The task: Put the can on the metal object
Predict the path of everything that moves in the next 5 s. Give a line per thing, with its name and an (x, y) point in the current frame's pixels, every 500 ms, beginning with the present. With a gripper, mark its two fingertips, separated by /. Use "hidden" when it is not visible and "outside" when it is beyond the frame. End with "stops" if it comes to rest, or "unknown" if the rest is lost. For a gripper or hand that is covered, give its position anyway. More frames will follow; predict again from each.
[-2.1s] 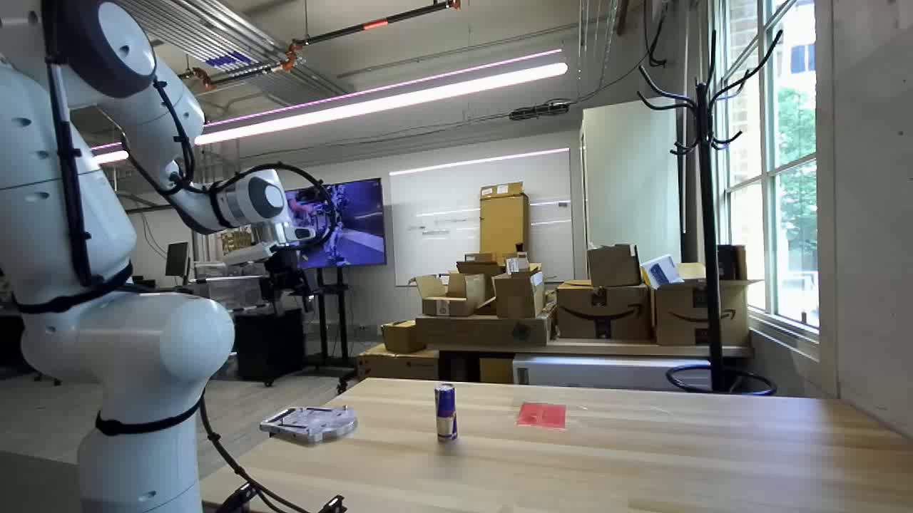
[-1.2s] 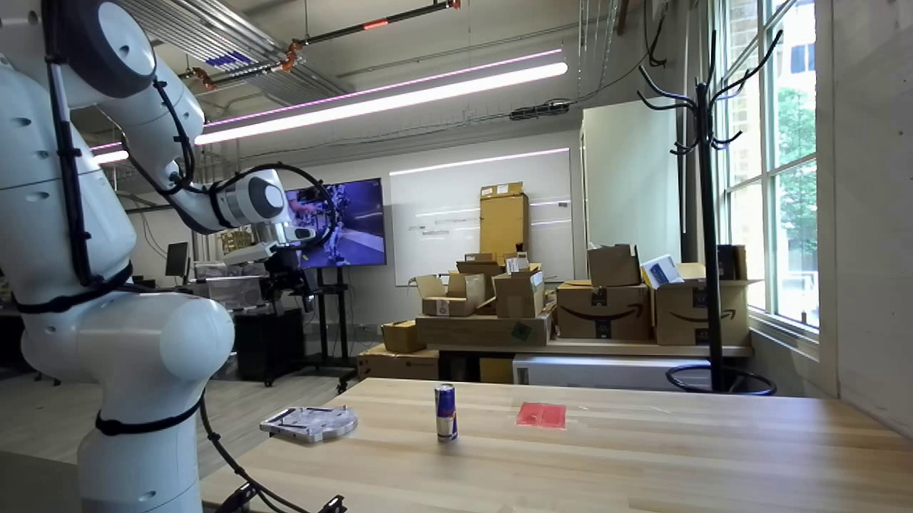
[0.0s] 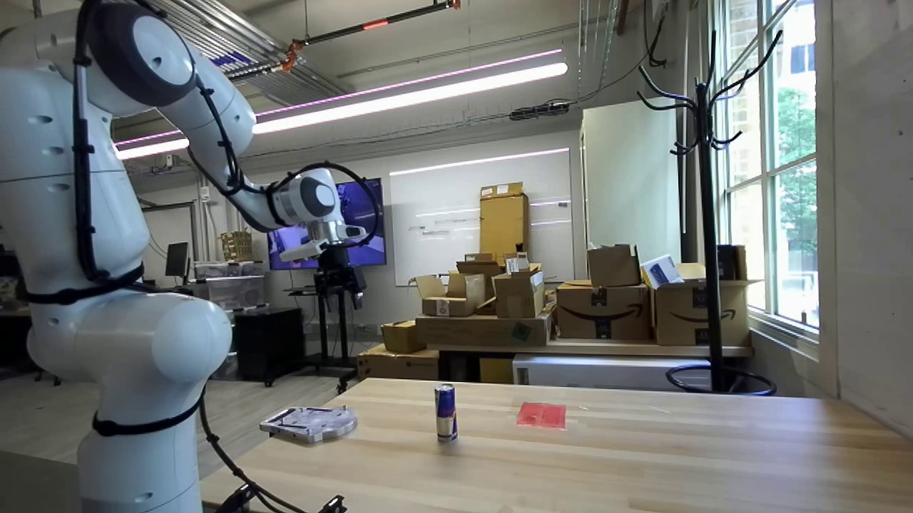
gripper: (359, 308)/(334, 312) (394, 308)/(370, 310) (422, 322)/(400, 323) (443, 340)/(421, 340) (452, 358)/(430, 355) (454, 376)/(431, 372) (455, 388)/(431, 382) (455, 388)/(431, 383) (454, 394)/(430, 389) (455, 396)/(431, 391) (453, 403)/(434, 398)

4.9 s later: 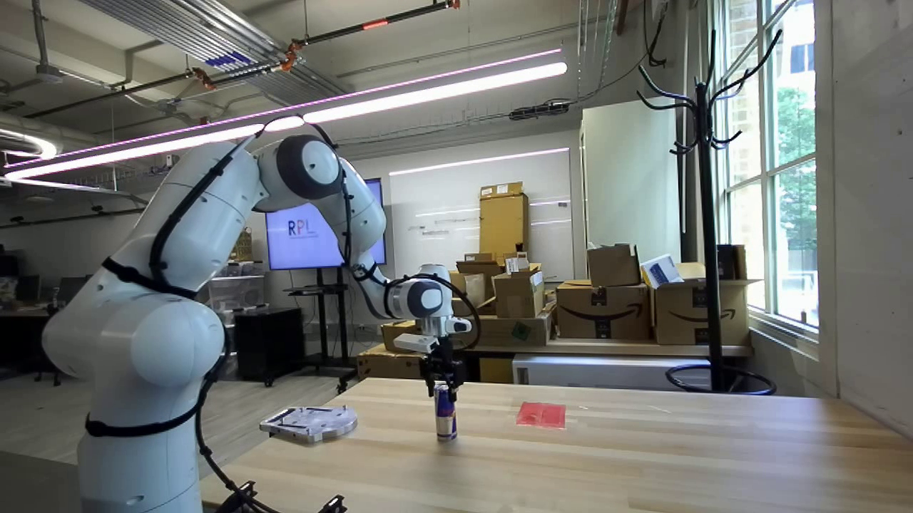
blue and silver Red Bull can: (445, 412) (442, 406) (439, 400) (412, 366) (373, 346) (337, 332) (317, 348) (312, 358) (310, 367) (314, 376) (318, 387)
gripper: (454, 402)/(433, 397) (452, 405)/(437, 401) (448, 394)/(432, 391) (428, 349)/(411, 349) (386, 319)/(367, 322) (346, 322)/(327, 325) (327, 340)/(306, 343) (315, 347)/(295, 351) (319, 356)/(299, 360) (325, 363)/(305, 367) (331, 374)/(311, 377)

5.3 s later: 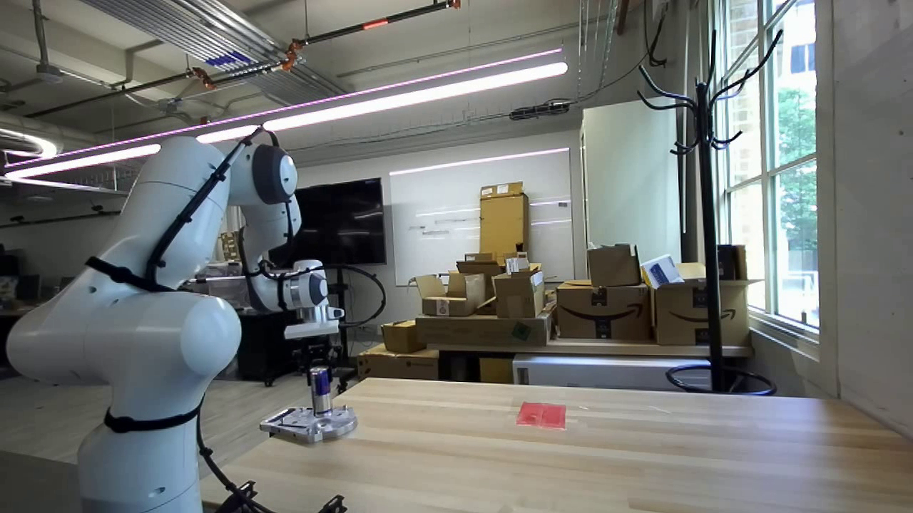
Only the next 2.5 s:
gripper: (330, 381)/(311, 385) (328, 386)/(309, 390) (333, 381)/(304, 387) (337, 361)/(306, 367) (340, 325)/(310, 331) (375, 309)/(346, 314)

